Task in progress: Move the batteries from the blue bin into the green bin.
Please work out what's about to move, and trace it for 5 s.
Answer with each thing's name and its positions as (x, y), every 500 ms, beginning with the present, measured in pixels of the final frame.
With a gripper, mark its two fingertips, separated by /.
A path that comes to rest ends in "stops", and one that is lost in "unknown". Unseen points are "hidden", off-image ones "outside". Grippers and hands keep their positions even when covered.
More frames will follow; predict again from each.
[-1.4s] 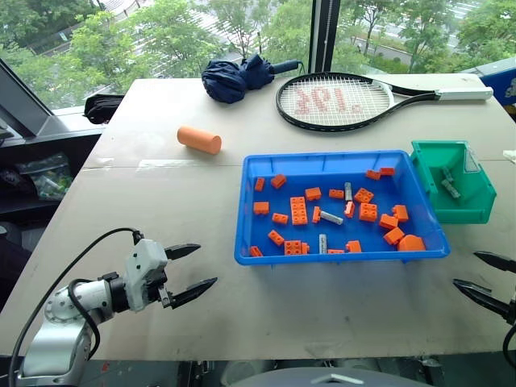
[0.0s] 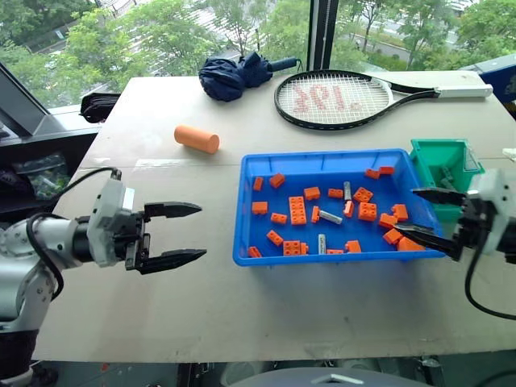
grey battery: (322, 244) (321, 244) (316, 244) (312, 244) (310, 247) (308, 249) (321, 216) (424, 162) (445, 174) hidden hidden
grey battery: (331, 217) (330, 217) (324, 216) (320, 216) hidden hidden (329, 219) (328, 218) (328, 217) (327, 216) (339, 202)
orange brick: (312, 193) (310, 193) (305, 193) (301, 193) (302, 193) (302, 194) (308, 194) stops
left gripper: (202, 209)/(207, 251) (207, 202)/(207, 252) (198, 209)/(196, 260) (191, 215)/(190, 267) (190, 216)/(189, 269) (189, 217)/(189, 270) (210, 189)/(209, 244) (245, 145)/(244, 197) (253, 125)/(257, 174) (238, 157)/(242, 202) (234, 166)/(237, 211)
right gripper: (411, 191)/(393, 226) (331, 188)/(329, 229) (308, 199)/(326, 235) (300, 211)/(325, 238) (303, 224)/(320, 241) (306, 236)/(315, 245) (326, 209)/(330, 217) (430, 166)/(426, 173) (461, 164)/(456, 168) (380, 174)/(364, 198) (355, 178)/(341, 202)

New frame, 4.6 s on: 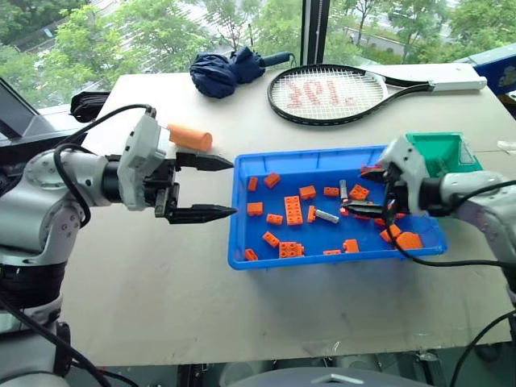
grey battery: (327, 216) (343, 198) (364, 175) (440, 153) (441, 177) (443, 176) hidden hidden hidden hidden hidden
grey battery: (343, 189) (345, 190) (347, 190) (345, 189) (341, 189) (343, 189) (341, 188) (327, 183) (324, 185) (366, 173) (418, 157)
narrow orange brick: (331, 191) (333, 191) (335, 192) (333, 191) (329, 191) (331, 191) (330, 191) (317, 194) stops
left gripper: (235, 166)/(238, 210) (235, 164)/(238, 209) (239, 155)/(244, 202) (270, 122)/(280, 169) (272, 127)/(281, 173) (250, 164)/(255, 206) (248, 164)/(253, 206) (247, 163)/(253, 204) (246, 160)/(254, 202) (251, 152)/(259, 194) (258, 141)/(265, 185)
right gripper: (360, 176)/(341, 206) (358, 176)/(344, 198) (368, 167)/(359, 179) (438, 154)/(434, 160) (434, 156)/(429, 160) (343, 191)/(335, 195) (337, 190)/(330, 196) (333, 185)/(335, 193) (327, 183)/(324, 189) (368, 174)/(364, 179) (420, 161)/(416, 166)

